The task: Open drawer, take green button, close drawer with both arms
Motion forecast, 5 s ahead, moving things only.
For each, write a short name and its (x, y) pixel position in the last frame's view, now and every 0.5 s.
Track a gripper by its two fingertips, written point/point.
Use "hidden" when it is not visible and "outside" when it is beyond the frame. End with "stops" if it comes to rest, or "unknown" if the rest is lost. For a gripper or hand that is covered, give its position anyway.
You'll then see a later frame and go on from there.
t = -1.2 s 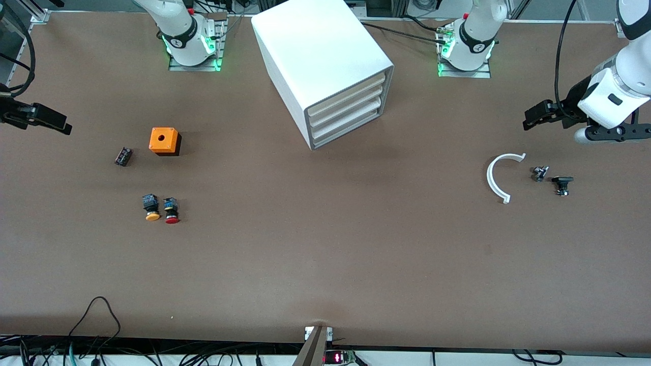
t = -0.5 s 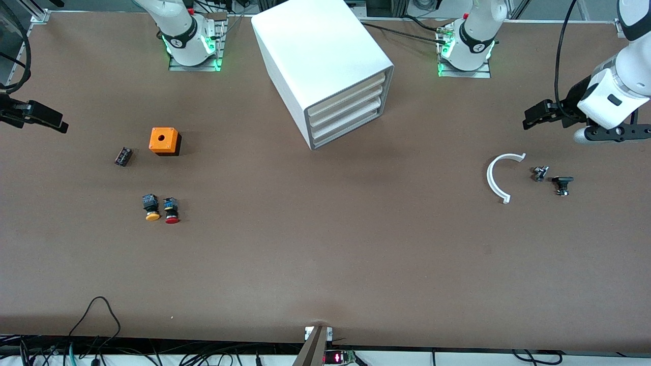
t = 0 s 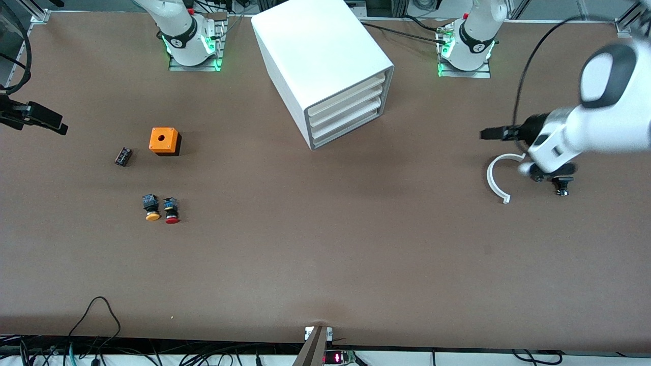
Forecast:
white drawer: (332, 105) (332, 105) (332, 105) (332, 106) (347, 123) (360, 138) stops
robot's left gripper: (477, 136)/(504, 135) (389, 136)/(406, 137) (360, 114)/(375, 120) (356, 109)/(366, 114) (376, 136)/(379, 138) (387, 156)/(394, 160) (467, 165)/(491, 180) (543, 136)/(580, 144) (552, 133)/(588, 129) (548, 132)/(583, 127) (547, 132)/(583, 127)
robot's right gripper: (24, 126)/(64, 131) (48, 145)/(87, 147) (140, 175)/(177, 169) (236, 182)/(267, 167) (265, 179)/(294, 162) (297, 177)/(321, 156) (338, 168)/(346, 143) (356, 165)/(355, 140) (356, 168)/(351, 142) (354, 170)/(349, 145) (359, 171)/(356, 155)

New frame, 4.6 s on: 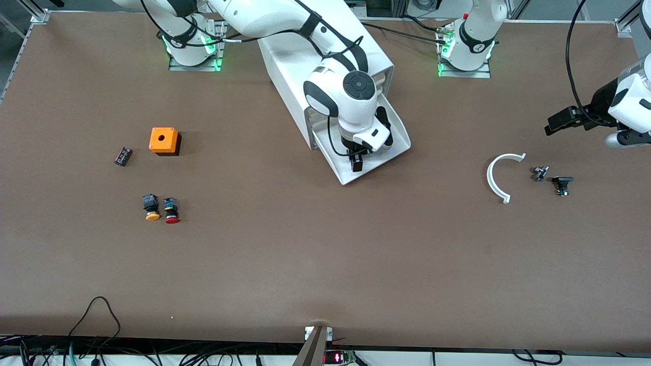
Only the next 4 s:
white drawer: (360, 138) (360, 138) (360, 138) (360, 138) (360, 138) (355, 132) (340, 114) (332, 105) (332, 105)
green push button: (360, 150) (363, 160) (358, 168) (307, 184) (256, 200) (223, 210) stops
robot's left gripper: (547, 132)/(583, 127) (547, 131)/(583, 127) (542, 136)/(577, 131) (504, 167)/(533, 161) (431, 194)/(457, 186) (385, 174)/(409, 166) (354, 139)/(378, 135) (351, 126)/(376, 123) (425, 169)/(454, 167)
robot's right gripper: (354, 169)/(350, 145) (357, 172)/(355, 158) (353, 176)/(351, 165) (346, 165)/(348, 153) (253, 207)/(264, 200) (214, 211)/(226, 207) (203, 211)/(225, 206) (175, 194)/(209, 187) (115, 175)/(153, 174)

